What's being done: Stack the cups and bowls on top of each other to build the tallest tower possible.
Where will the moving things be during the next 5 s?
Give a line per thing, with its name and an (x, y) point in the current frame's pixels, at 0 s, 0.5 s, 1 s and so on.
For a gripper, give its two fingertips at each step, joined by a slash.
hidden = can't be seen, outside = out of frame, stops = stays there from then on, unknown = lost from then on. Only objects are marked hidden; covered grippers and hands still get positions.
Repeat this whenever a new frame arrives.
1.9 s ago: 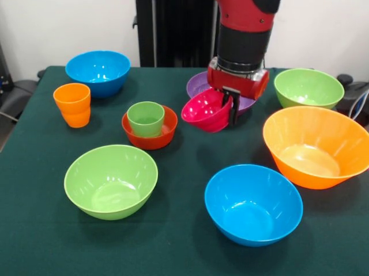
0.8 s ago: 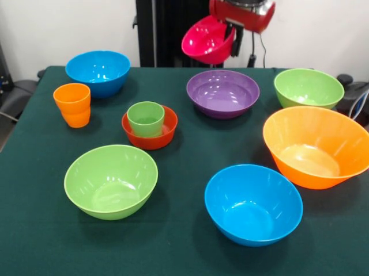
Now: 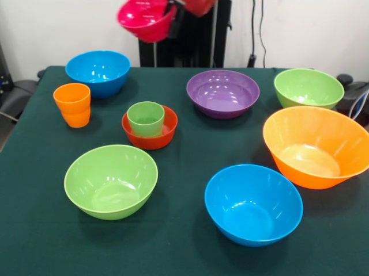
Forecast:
pink bowl: (148, 18) (104, 25) (106, 59) (122, 71) (126, 70) (126, 77) (126, 87) (130, 89) (141, 88) (154, 73) (155, 64)
green cup: (146, 121) (146, 121) (146, 121) (146, 121) (146, 121) (146, 121) (150, 121) (158, 122) (166, 124) stops
small red-orange bowl: (149, 127) (149, 127) (149, 127) (149, 127) (149, 127) (149, 127) (150, 128) (153, 130) (157, 133) stops
gripper: (171, 37)/(171, 37) (126, 47)/(126, 47) (125, 79)/(125, 79) (138, 90)/(138, 90) (141, 87)/(141, 87) (141, 95)/(141, 95) (142, 105)/(142, 105) (145, 107)/(145, 107) (155, 108)/(155, 108) (173, 90)/(173, 90) (172, 82)/(172, 82)

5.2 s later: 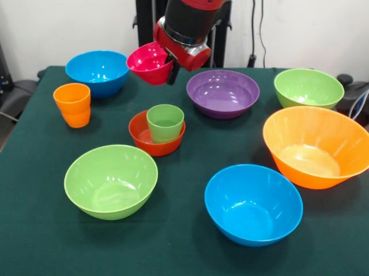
pink bowl: (150, 63) (145, 63) (137, 62) (133, 62) (134, 65) (133, 69) (132, 71) (135, 71) (138, 72) (140, 73) (143, 74)
gripper: (168, 83)/(168, 83) (161, 83)/(161, 83) (154, 82)/(154, 82) (150, 81)/(150, 81) (153, 83)/(153, 83) (150, 87)/(150, 87) (149, 89)/(149, 89) (152, 90)/(152, 90) (156, 91)/(156, 91) (157, 91)/(157, 91) (160, 93)/(160, 93)

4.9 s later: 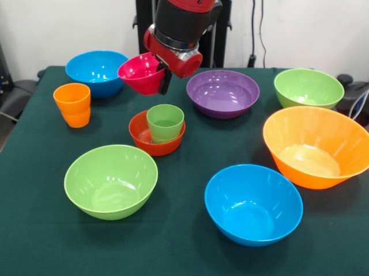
pink bowl: (142, 74) (146, 75) (149, 77) (148, 79) (147, 83) (151, 89) (157, 94) (161, 97) (162, 99) (160, 103) (159, 105)
gripper: (159, 92)/(159, 92) (163, 94)/(163, 94) (167, 95)/(167, 95) (166, 97)/(166, 97) (165, 100)/(165, 100) (167, 105)/(167, 105) (173, 112)/(173, 112) (180, 115)/(180, 115) (178, 117)/(178, 117) (176, 121)/(176, 121) (175, 123)/(175, 123)

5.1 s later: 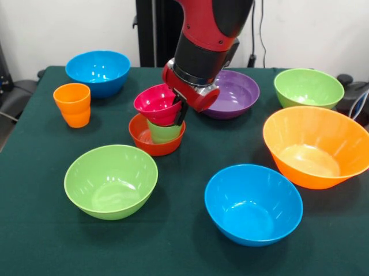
pink bowl: (159, 105) (157, 104) (152, 101) (149, 99) stops
green cup: (165, 125) (162, 124) (157, 124) (153, 124) stops
gripper: (175, 123)/(175, 123) (174, 123)/(174, 123) (166, 121)/(166, 121) (163, 120)/(163, 120) (161, 120)/(161, 120) (162, 123)/(156, 116) (162, 127)/(149, 113) (162, 128)/(149, 114) (165, 123)/(151, 109) (171, 112)/(158, 97) (175, 105)/(162, 90)

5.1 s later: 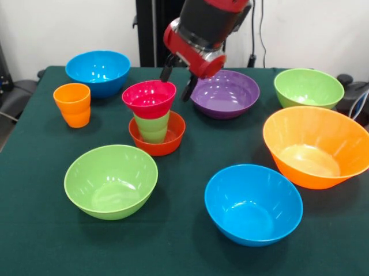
gripper: (180, 100)/(166, 86) (220, 62)/(202, 48) (262, 19)/(240, 8) (228, 45)/(203, 38) (198, 70)/(177, 62) (234, 72)/(210, 65) (262, 64)/(235, 58) (251, 52)/(226, 47) (244, 55)/(221, 50) (242, 58)/(220, 52) (241, 61)/(223, 55)

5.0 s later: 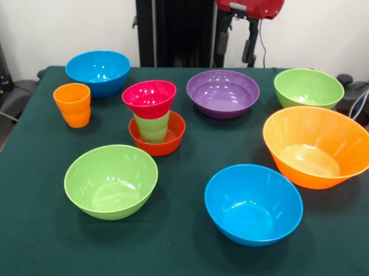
gripper: (243, 61)/(224, 55) (249, 61)/(232, 54) (247, 61)/(230, 54) (245, 63)/(229, 55) (243, 62)/(228, 55) (231, 48)/(218, 41) (208, 21)/(197, 14) (178, 12)/(169, 4) (180, 35)/(169, 28) (188, 56)/(176, 50) (194, 51)/(182, 45)

